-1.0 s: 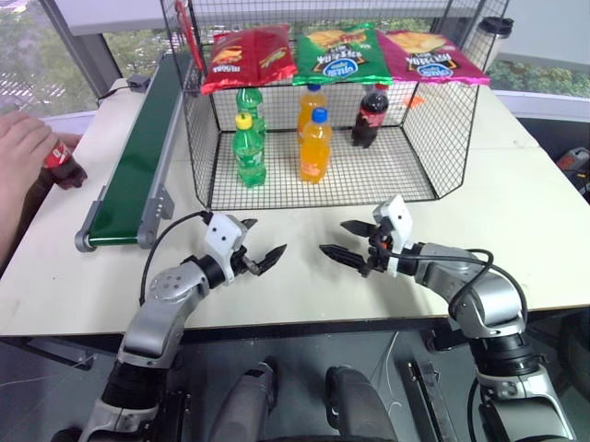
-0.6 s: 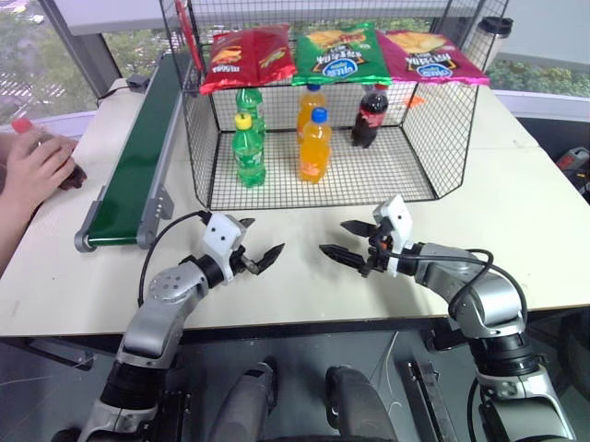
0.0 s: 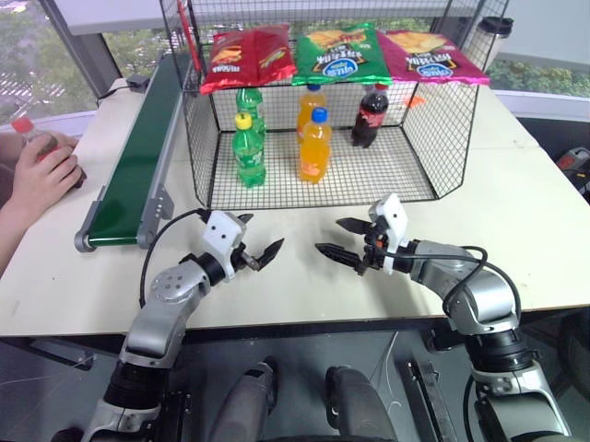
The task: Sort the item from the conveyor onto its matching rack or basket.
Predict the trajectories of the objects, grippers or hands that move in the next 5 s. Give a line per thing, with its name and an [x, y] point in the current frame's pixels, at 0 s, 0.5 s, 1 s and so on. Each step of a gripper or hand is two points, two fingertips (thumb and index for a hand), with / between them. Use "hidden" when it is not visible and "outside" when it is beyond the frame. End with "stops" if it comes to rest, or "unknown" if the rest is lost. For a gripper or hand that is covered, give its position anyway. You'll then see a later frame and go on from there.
cola bottle with red cap: [51, 155] [51, 155] [148, 52] [152, 64] [138, 87] [129, 110] [114, 144] [94, 182] [130, 178] [233, 179] [299, 199]
left gripper: [254, 215]/[284, 239] [254, 215]/[285, 238] [254, 215]/[285, 238] [251, 208]/[282, 231] [179, 164]/[222, 176] [82, 184]/[133, 183] [78, 196]/[127, 192] [85, 193]/[136, 193] [122, 189]/[169, 187] [223, 190]/[262, 202] [287, 208]/[318, 228]
right gripper: [336, 221]/[314, 245] [336, 221]/[314, 245] [336, 221]/[315, 245] [336, 223]/[316, 246] [323, 206]/[304, 238] [310, 192]/[291, 226] [310, 192]/[291, 226] [311, 193]/[292, 227] [313, 192]/[294, 225] [317, 180]/[296, 212] [319, 165]/[298, 193]
hand on the left: [50, 137]/[72, 149] [53, 140]/[74, 157] [149, 31]/[163, 47] [70, 48]/[98, 62] outside outside outside outside outside outside outside

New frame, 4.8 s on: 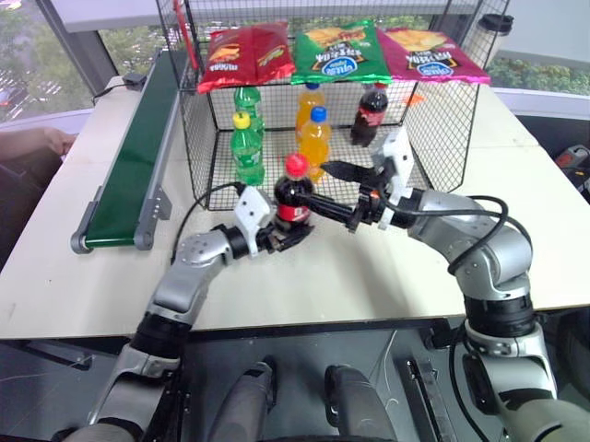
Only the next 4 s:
cola bottle with red cap: [293, 197] [308, 201] [323, 204] [334, 196] [357, 169] [371, 157] stops
left gripper: [282, 207]/[313, 227] [294, 210]/[325, 231] [306, 212]/[337, 236] [311, 192]/[341, 224] [301, 185]/[331, 214] [293, 181]/[325, 208] [291, 180]/[324, 207] [290, 184]/[323, 210] [286, 190]/[318, 216]
right gripper: [320, 165]/[297, 196] [318, 164]/[301, 187] [315, 164]/[304, 179] [332, 157]/[318, 168] [361, 126]/[346, 135] [377, 115]/[362, 122] [380, 114]/[363, 122] [394, 119]/[368, 130] [407, 143]/[371, 157]

